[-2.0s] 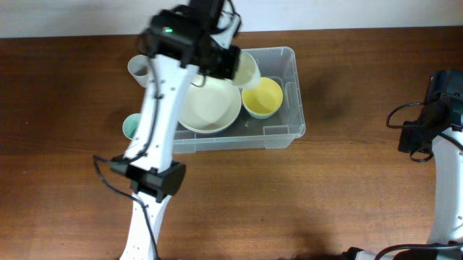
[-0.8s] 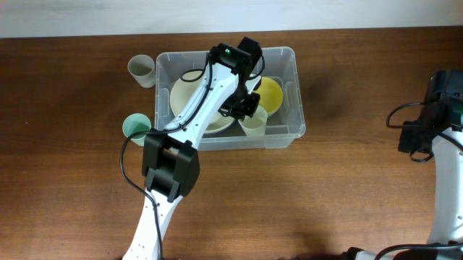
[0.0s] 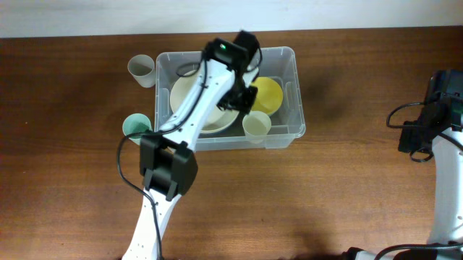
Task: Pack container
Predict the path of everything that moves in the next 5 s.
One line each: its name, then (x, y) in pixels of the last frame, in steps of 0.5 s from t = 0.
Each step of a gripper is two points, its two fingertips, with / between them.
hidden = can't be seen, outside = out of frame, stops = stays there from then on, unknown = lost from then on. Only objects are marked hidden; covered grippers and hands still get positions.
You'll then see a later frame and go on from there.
grey cup: (143, 71) hidden (143, 71) (143, 71) (144, 71) (131, 59) (117, 47) (127, 46) (176, 72) (226, 98) (255, 116)
robot's left gripper: (232, 106)/(248, 110) (154, 50)/(194, 51) (75, 59)/(112, 44) (98, 66)/(131, 53) (111, 83)/(141, 71) (126, 85)/(133, 82) (110, 67)/(110, 67) (131, 35)/(131, 35) (232, 79)/(233, 79) (243, 102)/(243, 102) (244, 111)/(244, 111)

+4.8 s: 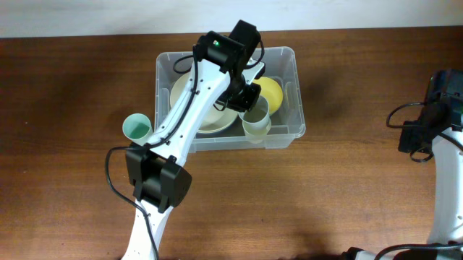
grey cup: (255, 114) (255, 118) (257, 123) stops
mint green cup: (138, 129) (138, 129) (138, 129) (138, 129) (138, 129) (138, 129) (139, 130) (139, 132) (140, 133) (106, 103) (164, 62)
robot's left gripper: (244, 110)/(244, 110) (243, 113)/(245, 113) (238, 108)/(251, 112) (159, 76)/(189, 78) (82, 98)/(114, 86) (109, 135)/(135, 122) (121, 149)/(144, 136) (125, 143)/(137, 137) (128, 140)/(128, 140) (93, 112)/(93, 112) (137, 54)/(137, 54)

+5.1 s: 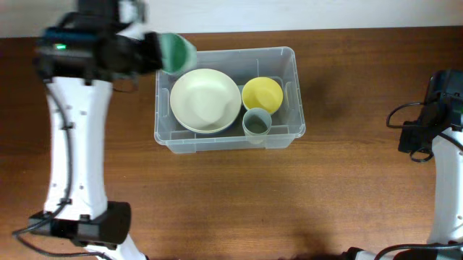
mint green cup: (176, 53) (244, 92) (256, 108) (257, 115) (258, 121) stops
robot's left gripper: (161, 62)/(161, 62) (228, 94)/(228, 94) (242, 106)/(242, 106) (241, 109)/(243, 110) (229, 106)/(249, 110) (174, 87)/(213, 91) (127, 93)/(177, 93) (109, 121)/(163, 120) (131, 107)/(178, 119) (141, 103)/(183, 120) (122, 134)/(167, 143)

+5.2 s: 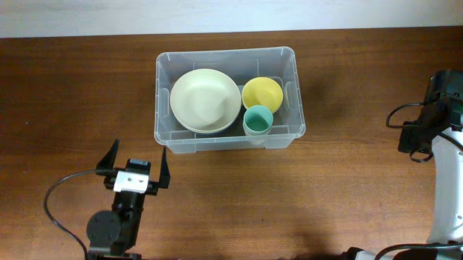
robot's left gripper: (117, 142)/(162, 148) (113, 154)/(157, 159) (122, 162)/(163, 168) stops
robot's right gripper: (417, 147)/(461, 156) (417, 147)/(461, 156) (417, 147)/(461, 156) (417, 147)/(461, 156) (417, 147)/(461, 156) (417, 147)/(461, 156) (432, 137)/outside (373, 100)/(422, 107) (338, 147)/(382, 147) (338, 150)/(381, 148) (329, 155)/(369, 154)

